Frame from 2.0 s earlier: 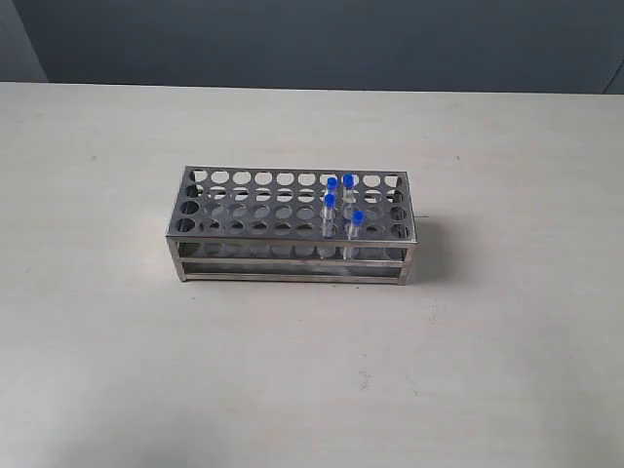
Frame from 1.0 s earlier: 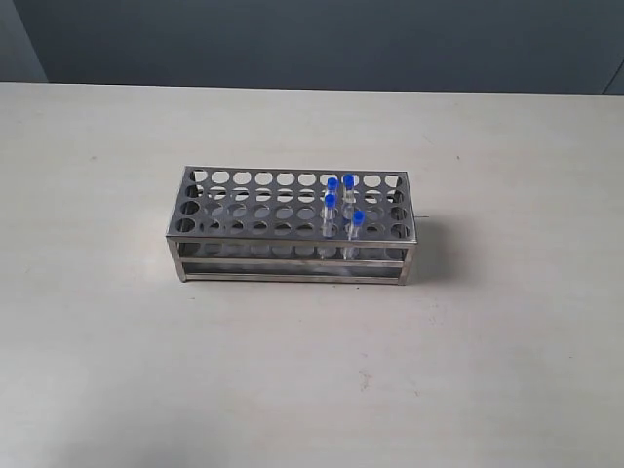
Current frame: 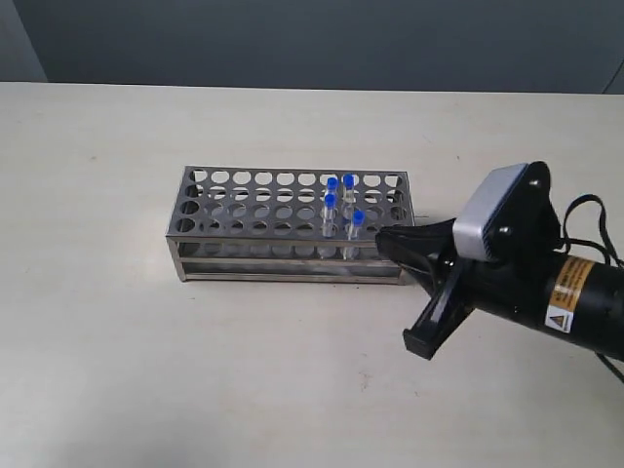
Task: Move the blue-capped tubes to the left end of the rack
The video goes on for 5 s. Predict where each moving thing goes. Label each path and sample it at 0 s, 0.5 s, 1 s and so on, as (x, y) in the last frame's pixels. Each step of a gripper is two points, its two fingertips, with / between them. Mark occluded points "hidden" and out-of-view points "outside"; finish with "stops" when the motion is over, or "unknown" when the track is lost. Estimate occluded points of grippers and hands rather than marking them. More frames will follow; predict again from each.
blue-capped clear tube: (353, 236) (353, 236) (353, 236) (351, 212) (347, 171) (288, 111) (224, 133) (192, 154) (197, 177) stops
robot's right gripper: (381, 235)/(381, 235) (364, 224)/(399, 192) (344, 228)/(375, 197) (345, 226)/(353, 218) (346, 194)/(355, 185) (259, 73)/(270, 61) (187, 87)/(197, 79) (178, 133)/(187, 124) (185, 168)/(201, 152) (212, 102)/(225, 94) outside

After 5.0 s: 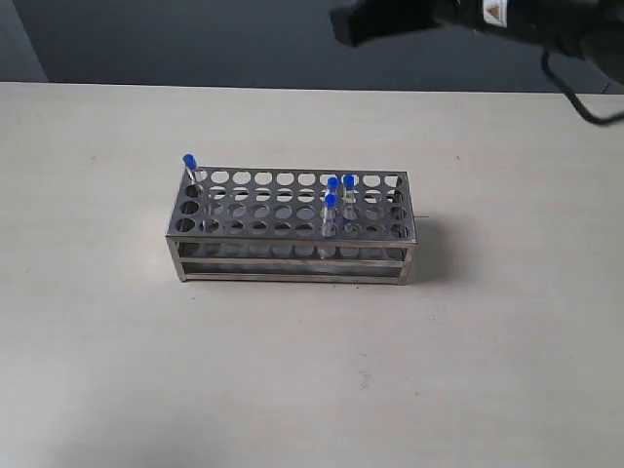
blue-capped clear tube: (348, 200) (348, 200) (348, 200) (348, 200) (352, 199) (351, 193) (286, 74) (183, 151) (186, 165) (188, 177) (193, 187)
robot's right gripper: outside (360, 164)/(379, 152) (345, 200)/(376, 181) (336, 188)/(365, 171) (345, 186)/(358, 180) (348, 176)/(358, 170) (279, 56)/(292, 47) (169, 129)/(180, 119) (179, 166)/(189, 156) (173, 167)/(183, 157) (180, 177)/(197, 160)

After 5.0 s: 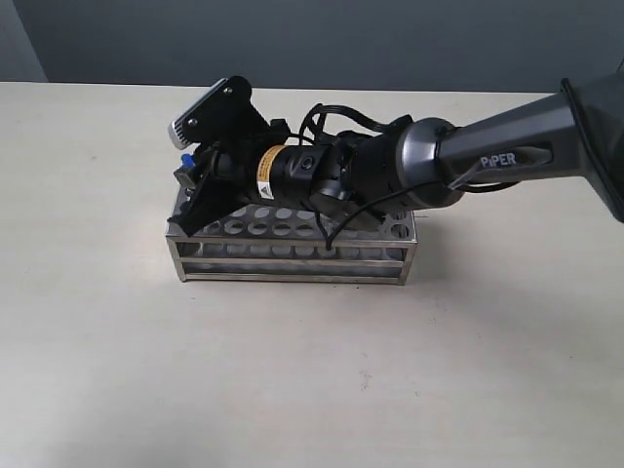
blue-capped clear tube: (328, 222) (328, 222) (328, 222) (328, 222) (328, 222) (328, 222) (334, 217) (340, 190) (237, 105) (214, 149) (192, 192)
robot's right gripper: (180, 177)/(197, 160) (203, 88)/(226, 73) (311, 134)/(333, 122) (323, 190)/(358, 173) (319, 204)/(350, 191) (312, 214)/(343, 201) (319, 207)/(330, 202) (326, 174)/(338, 169) (219, 85)/(231, 77) (165, 158)/(176, 148) (173, 180)/(183, 170)

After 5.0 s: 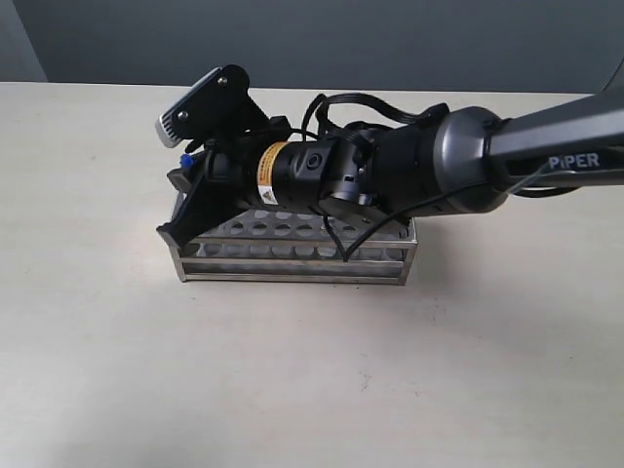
blue-capped clear tube: (192, 192) (193, 198) (194, 203) (196, 210) (197, 212) (197, 212) (197, 212) (197, 212) (197, 212) hidden hidden
blue-capped clear tube: hidden hidden hidden (330, 203) (330, 203) (330, 203) (330, 203) (331, 161) (239, 133) (188, 179) (185, 208)
robot's right gripper: (173, 180)/(183, 170) (172, 192)/(182, 182) (173, 197)/(192, 179) (230, 104)/(252, 86) (300, 136)/(322, 124) (311, 183)/(352, 161) (315, 191)/(342, 177) (327, 148)/(338, 143) (237, 101)/(249, 92) (159, 162)/(170, 151) (167, 201)/(178, 190)

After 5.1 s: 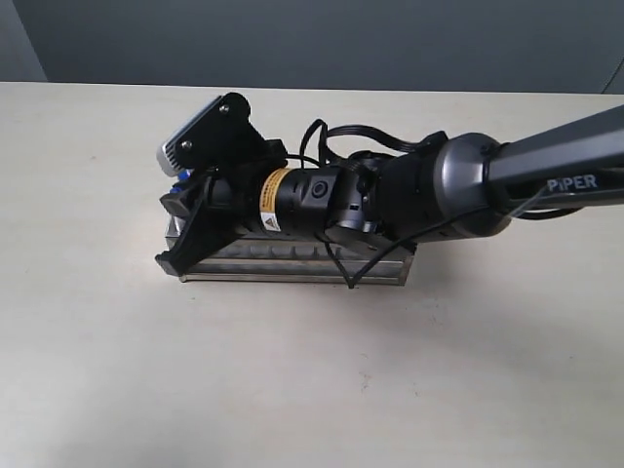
blue-capped clear tube: (186, 213) (184, 217) (182, 222) (179, 226) stops
robot's right gripper: (165, 203)/(175, 192) (160, 209)/(170, 198) (153, 199)/(177, 174) (207, 58)/(231, 40) outside outside outside outside outside stops

